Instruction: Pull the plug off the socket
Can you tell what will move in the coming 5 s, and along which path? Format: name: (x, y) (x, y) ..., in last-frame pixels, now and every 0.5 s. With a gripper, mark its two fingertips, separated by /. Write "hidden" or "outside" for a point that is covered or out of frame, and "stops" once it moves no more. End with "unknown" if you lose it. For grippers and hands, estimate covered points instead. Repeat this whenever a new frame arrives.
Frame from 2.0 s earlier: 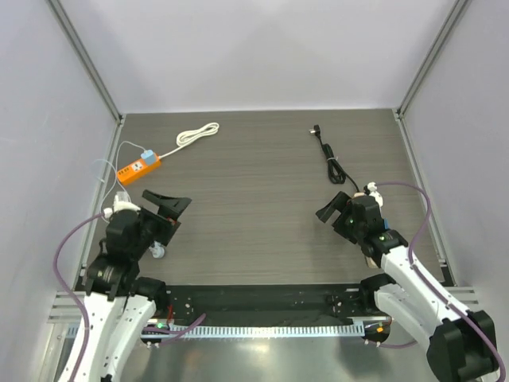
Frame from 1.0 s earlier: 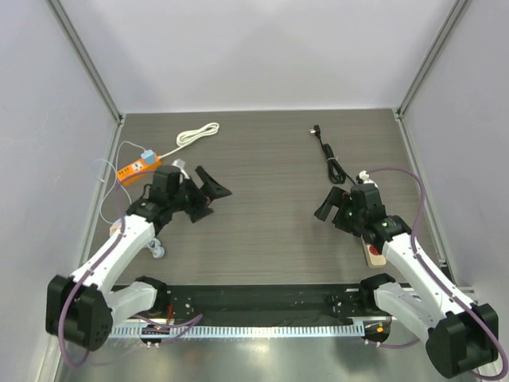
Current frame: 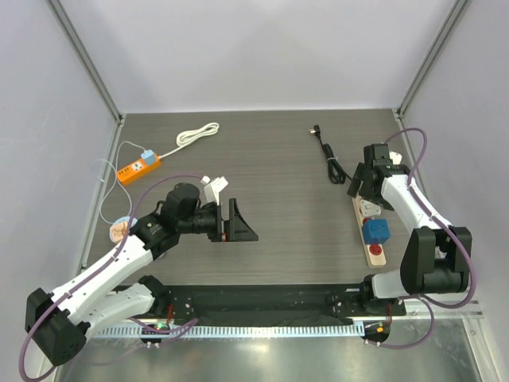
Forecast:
beige power strip with red sockets: (368, 228) (370, 228) (371, 228) (369, 228) (369, 228) (360, 226) (339, 219) (317, 214) (296, 211) (286, 209) (286, 209)
blue cube plug adapter: (375, 231) (382, 230) (382, 230) (377, 232) (377, 232) (366, 229) (340, 221) (315, 217) (294, 214) (284, 213) (284, 213)
white square plug adapter: (370, 208) (373, 208) (373, 208) (370, 208) (370, 208) (362, 206) (343, 200) (321, 195) (301, 192) (292, 191) (292, 191)
robot's left gripper: (242, 238)/(257, 237) (238, 241)/(253, 242) (237, 243)/(252, 244) (238, 245)/(253, 246) (238, 245)/(253, 246) (239, 247)/(254, 247) (240, 250)/(256, 249) (233, 252)/(250, 251) (226, 245)/(246, 243) (243, 233)/(269, 235) (266, 217)/(295, 226)
robot's right gripper: (356, 197)/(384, 207) (353, 204)/(380, 206) (356, 202)/(384, 205) (355, 203)/(383, 206) (355, 209)/(381, 213) (353, 210)/(378, 215) (333, 205)/(355, 210) (296, 195)/(321, 200) (273, 178)/(300, 184) (292, 179)/(321, 186) (327, 205)/(351, 219)

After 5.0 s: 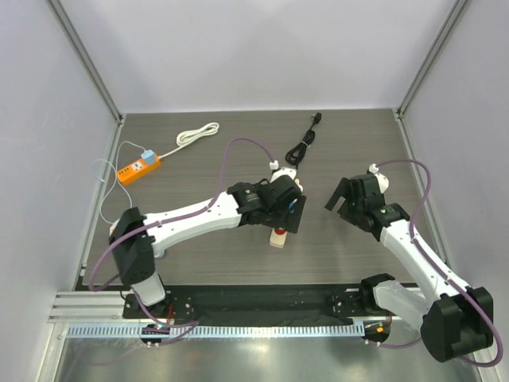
beige power strip with red sockets: (286, 209) (286, 209) (286, 209) (284, 208) (286, 209) (292, 212) (299, 212) (302, 212) (307, 213) (312, 213) (314, 214)
blue cube plug adapter: (284, 213) (284, 213) (284, 213) (280, 211) (282, 211) (287, 213) (294, 210) (296, 211) (293, 210) (289, 207) (274, 220)
white square plug adapter: (292, 191) hidden hidden hidden (294, 191) (300, 192) (307, 190) (310, 188) (315, 190) (319, 191) (321, 193)
robot's left gripper: (266, 217)/(295, 226) (278, 205)/(305, 216) (266, 211)/(292, 220) (271, 211)/(288, 217) (274, 213)/(291, 218) (279, 214)/(296, 218) (287, 211)/(303, 213) (287, 214)/(303, 216) (289, 213)/(304, 213) (283, 209)/(298, 208) (260, 227)/(276, 229)
robot's right gripper: (327, 205)/(351, 219) (315, 217)/(336, 230) (313, 228)/(332, 241) (305, 229)/(321, 241) (300, 226)/(313, 237) (295, 224)/(306, 233) (287, 228)/(298, 235) (291, 229)/(295, 234) (295, 229)/(299, 234) (302, 230)/(306, 236) (304, 230)/(309, 235)

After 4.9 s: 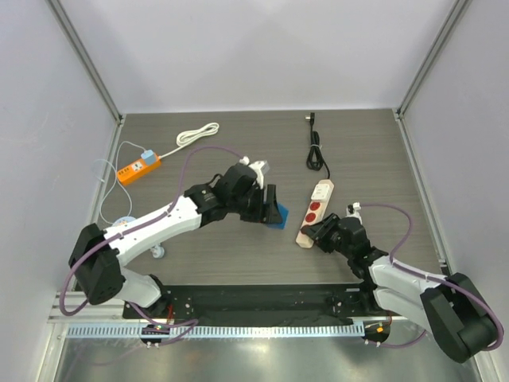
beige power strip with red sockets: (315, 213) (311, 216) (309, 217) stops
blue cube plug adapter: (276, 216) (262, 253) (260, 251) (255, 245) (249, 245) stops
white square plug adapter: (321, 193) (316, 194) (313, 194) (312, 195) (309, 194) (309, 194) (309, 194) hidden hidden (303, 197) (301, 197)
robot's left gripper: (266, 219)/(282, 221) (255, 257)/(268, 256) (254, 255)/(268, 254) (242, 246)/(264, 246) (254, 208)/(278, 210) (286, 196)/(311, 198) (296, 195)/(322, 199) (303, 203)/(318, 205) (303, 207)/(316, 207) (298, 203)/(314, 204) (301, 198)/(306, 198)
robot's right gripper: (303, 229)/(308, 235) (302, 233)/(307, 238) (300, 234)/(305, 239) (300, 235)/(305, 240) (298, 235)/(304, 239) (299, 236)/(305, 240) stops

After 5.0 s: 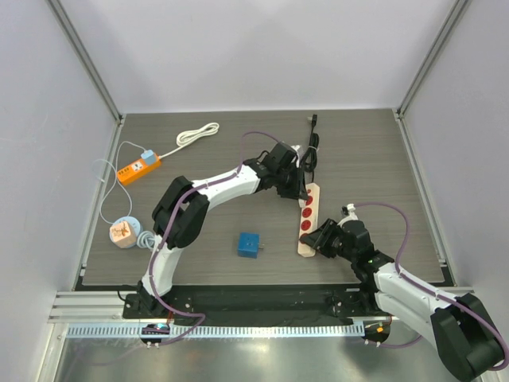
beige power strip with red sockets: (309, 220) (309, 220) (307, 220) (307, 221) (309, 219) (309, 218) (318, 218) (323, 219) (319, 213) stops
white square plug adapter: (301, 197) (299, 197) (298, 197) (298, 198) (297, 197) (297, 197) (279, 195) (254, 202) hidden (247, 218) (247, 218)
robot's left gripper: (301, 198)/(307, 198) (299, 198)/(303, 198) (297, 201)/(301, 201) (298, 202)/(301, 202) (298, 200)/(301, 200) (296, 200)/(299, 199) (289, 198)/(292, 198) (254, 203)/(258, 204) (248, 217)/(254, 218) (232, 217)/(253, 222) (237, 204)/(259, 207)
robot's right gripper: (301, 239)/(307, 243) (302, 238)/(308, 242) (303, 227)/(315, 233) (302, 224)/(308, 227) (305, 221)/(312, 225) (306, 221)/(312, 225) (322, 217)/(328, 222) (316, 221)/(322, 226) (312, 214)/(318, 219) (318, 211)/(335, 220) (316, 217)/(337, 223)

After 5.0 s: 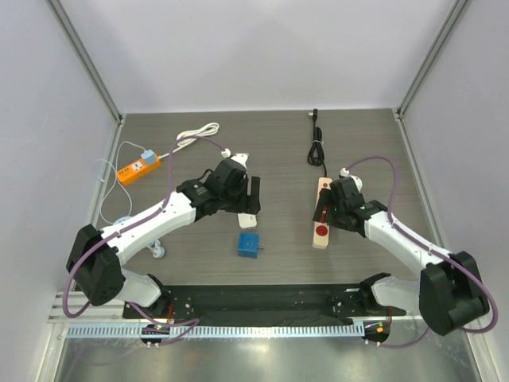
beige power strip with red sockets: (323, 213) (323, 213) (332, 209) (364, 210) stops
robot's left gripper: (238, 204)/(259, 207) (242, 215)/(262, 216) (240, 223)/(259, 226) (227, 220)/(248, 223) (222, 205)/(243, 201) (210, 167)/(224, 152) (185, 158)/(186, 146) (176, 153)/(176, 141) (175, 150)/(176, 140) (180, 142)/(180, 141) (198, 148)/(198, 147)
robot's right gripper: (316, 217)/(338, 223) (316, 211)/(337, 217) (324, 208)/(338, 212) (359, 210)/(372, 214) (343, 199)/(364, 204) (315, 219)/(333, 222) (310, 215)/(326, 217) stops

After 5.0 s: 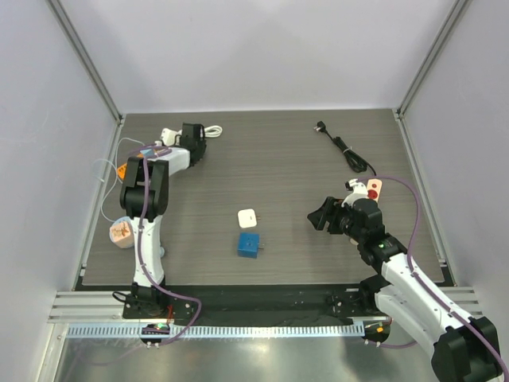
orange power strip with white cord: (138, 164) (138, 165) (138, 165) (160, 162) (194, 158) (204, 158) stops
light blue charger plug: (147, 153) (147, 151) (148, 150) (170, 152) (204, 155) (214, 157) hidden hidden (214, 157) hidden hidden
robot's left gripper: (200, 149)/(201, 147) (199, 141)/(204, 123) (202, 132)/(203, 128) (219, 147)/(220, 146) (268, 180)/(273, 175) (264, 177)/(282, 166) (203, 169)/(224, 155) (210, 167)/(229, 154) (206, 169)/(222, 156) (211, 164)/(218, 159) (209, 170)/(215, 167)
robot's right gripper: (309, 215)/(325, 216) (309, 215)/(325, 216) (309, 215)/(325, 216) (309, 215)/(326, 216) (310, 214)/(327, 216) (310, 215)/(327, 216) (310, 215)/(327, 216) (310, 215)/(327, 216) (308, 217)/(325, 218) (305, 221)/(322, 222) (291, 201)/(308, 201)

